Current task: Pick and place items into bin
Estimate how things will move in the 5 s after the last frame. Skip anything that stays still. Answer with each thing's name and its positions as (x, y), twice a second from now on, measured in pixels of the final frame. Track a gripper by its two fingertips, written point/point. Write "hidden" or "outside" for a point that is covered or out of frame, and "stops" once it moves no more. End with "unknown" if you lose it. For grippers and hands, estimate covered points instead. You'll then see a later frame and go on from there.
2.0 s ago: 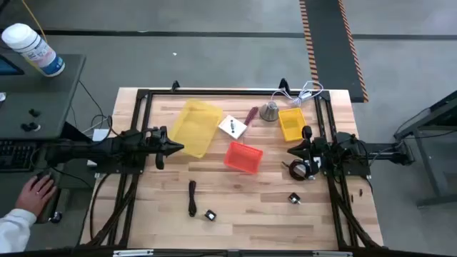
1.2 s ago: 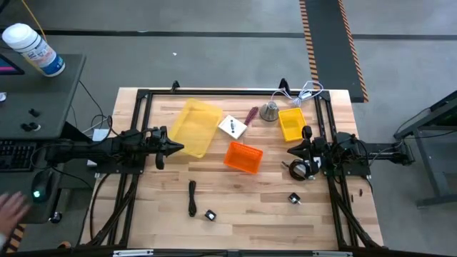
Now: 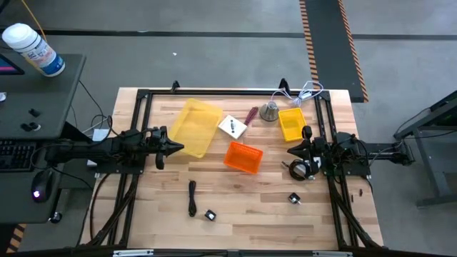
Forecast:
robot's left gripper: (184, 147)/(184, 147) (184, 147)/(184, 148) (184, 147)/(184, 147) (184, 148)/(184, 148) (184, 147)/(184, 148) (183, 139)/(183, 139) (189, 132)/(189, 132) (199, 143)/(199, 143) (194, 146)/(194, 146) (203, 143)/(203, 143) (205, 141)/(205, 141)
robot's right gripper: (287, 151)/(287, 151) (287, 152)/(287, 151) (287, 152)/(287, 151) (287, 151)/(287, 151) (287, 151)/(287, 151) (291, 143)/(291, 143) (290, 144)/(289, 144) (286, 159)/(286, 159) (288, 185)/(288, 184) (289, 199)/(294, 195) (292, 201)/(298, 195)

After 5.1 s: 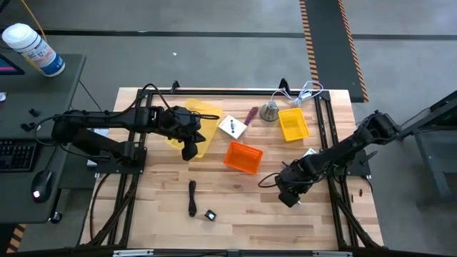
black plug adapter with white label: (294, 198) (294, 198) hidden hidden hidden hidden (235, 152) stops
robot's left gripper: (205, 140)/(205, 140) (205, 140)/(205, 140) (205, 140)/(205, 140) (205, 140)/(205, 140) (203, 142)/(203, 142) (203, 142)/(203, 142) (202, 149)/(202, 149) (205, 155)/(205, 155) (199, 190)/(199, 190) (205, 213)/(204, 216) (210, 210)/(205, 222)
robot's right gripper: (292, 202)/(299, 195) (290, 206)/(298, 198) (292, 207)/(296, 203) (272, 194)/(276, 190) (251, 159)/(256, 155) (245, 163)/(252, 157) (258, 165)/(265, 159) (270, 189)/(277, 183) (266, 202)/(272, 193) (260, 215)/(264, 206) (254, 220)/(258, 210)

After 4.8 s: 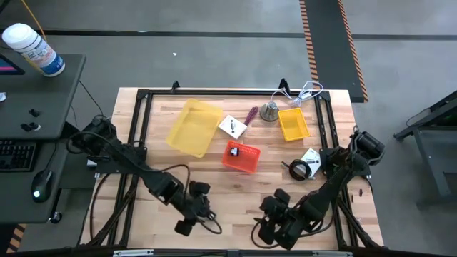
black plug adapter: (211, 215) hidden hidden hidden hidden hidden (216, 206) hidden hidden hidden hidden
robot's left gripper: (209, 212)/(205, 221) (211, 210)/(205, 223) (214, 211)/(206, 225) (214, 212)/(207, 225) (211, 214)/(208, 219) (220, 199)/(218, 208) (229, 186)/(228, 189) (218, 195)/(219, 206) (220, 194)/(222, 207) (218, 198)/(220, 212) (216, 200)/(218, 213)

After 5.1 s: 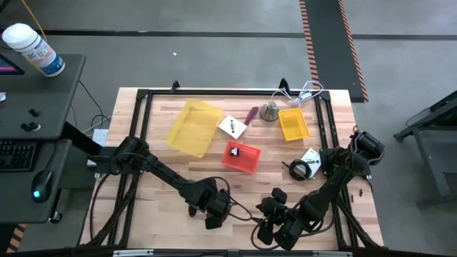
robot's left gripper: (216, 201)/(218, 212) (217, 204)/(217, 209) (229, 189)/(229, 194) (235, 158)/(235, 163) (236, 155)/(236, 162) (234, 150)/(234, 159) (230, 160)/(230, 164) (225, 175)/(225, 175) (211, 181)/(211, 181) (212, 180)/(212, 180) (227, 170)/(227, 170)
robot's right gripper: (251, 218)/(255, 208) (252, 218)/(255, 208) (252, 218)/(256, 207) (252, 218)/(256, 208) (251, 214)/(255, 204) (251, 211)/(255, 202) (268, 204)/(274, 195) (290, 184)/(296, 175) (300, 169)/(307, 160) (309, 167)/(315, 160) (308, 165)/(314, 160)

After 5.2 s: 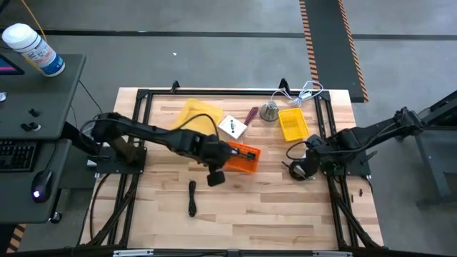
coiled black cable: (299, 170) (299, 170) (299, 170) (299, 170) (299, 170) (299, 170) (299, 169) (298, 169) (296, 168) (291, 156) (297, 130)
robot's left gripper: (223, 166)/(223, 166) (219, 157)/(219, 157) stops
robot's right gripper: (307, 164)/(314, 159) (306, 162)/(311, 156) (305, 164)/(311, 158) (302, 168)/(307, 162) (302, 168)/(308, 162) (301, 168)/(307, 162) (302, 166)/(307, 161) (301, 165)/(305, 162) (302, 164)/(302, 163) (296, 153)/(297, 153) (305, 119)/(305, 119)

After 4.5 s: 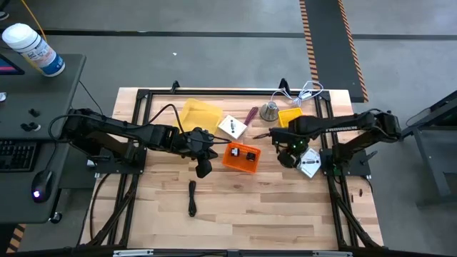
coiled black cable: (291, 156) (297, 130) (299, 119) (298, 117) (298, 116) (295, 116) (283, 116) (264, 119) (245, 121) (237, 122) (236, 123)
robot's left gripper: (217, 156)/(218, 156) (217, 156)/(218, 156) (217, 156)/(218, 156) (217, 156)/(218, 156) (217, 156)/(218, 156) (217, 156)/(218, 156) (217, 154)/(217, 155) (219, 153)/(220, 153) (227, 136)/(227, 137) (226, 129)/(232, 133) (227, 128)/(236, 132)
robot's right gripper: (296, 153)/(297, 153) (305, 119)/(305, 119) (306, 113)/(306, 113) (305, 112)/(305, 112) (305, 112)/(305, 112) (304, 112)/(304, 112) (288, 113)/(288, 113) (260, 120)/(260, 120) (248, 119)/(248, 119) (244, 120)/(244, 120) (241, 121)/(241, 121)

